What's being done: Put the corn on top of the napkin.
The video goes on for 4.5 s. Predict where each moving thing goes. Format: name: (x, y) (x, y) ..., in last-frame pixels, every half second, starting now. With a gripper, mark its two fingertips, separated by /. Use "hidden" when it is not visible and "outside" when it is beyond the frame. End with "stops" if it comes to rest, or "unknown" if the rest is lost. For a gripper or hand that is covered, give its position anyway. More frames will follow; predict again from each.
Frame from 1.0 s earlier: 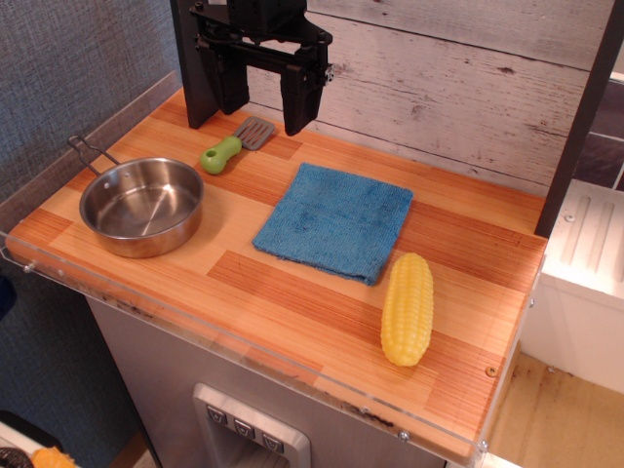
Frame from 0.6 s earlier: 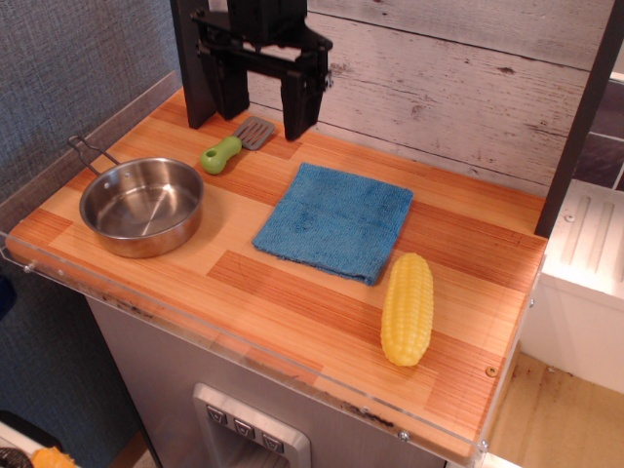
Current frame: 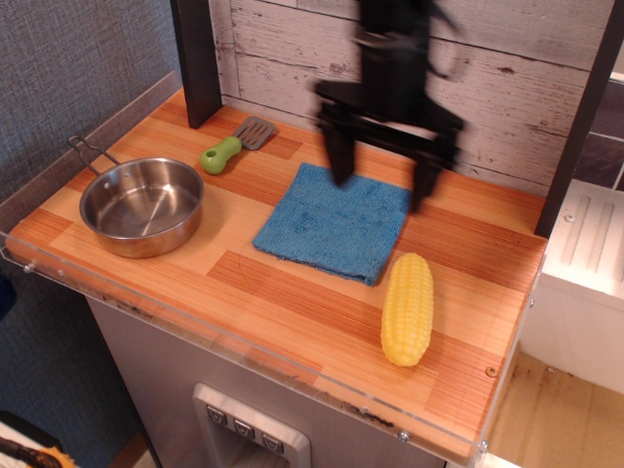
yellow corn cob: (408, 310) (408, 310) (408, 310) (421, 304) (436, 252) (377, 224) (318, 196) (326, 198) (341, 215) (341, 215)
black robot gripper: (340, 182)/(416, 209) (386, 273)/(463, 309) (367, 317)/(441, 360) (380, 337)/(435, 372) (390, 291)/(445, 324) (331, 263)/(381, 288) (272, 235)/(318, 253) (281, 231)/(327, 250) (285, 221)/(346, 249) (245, 170)/(305, 194)

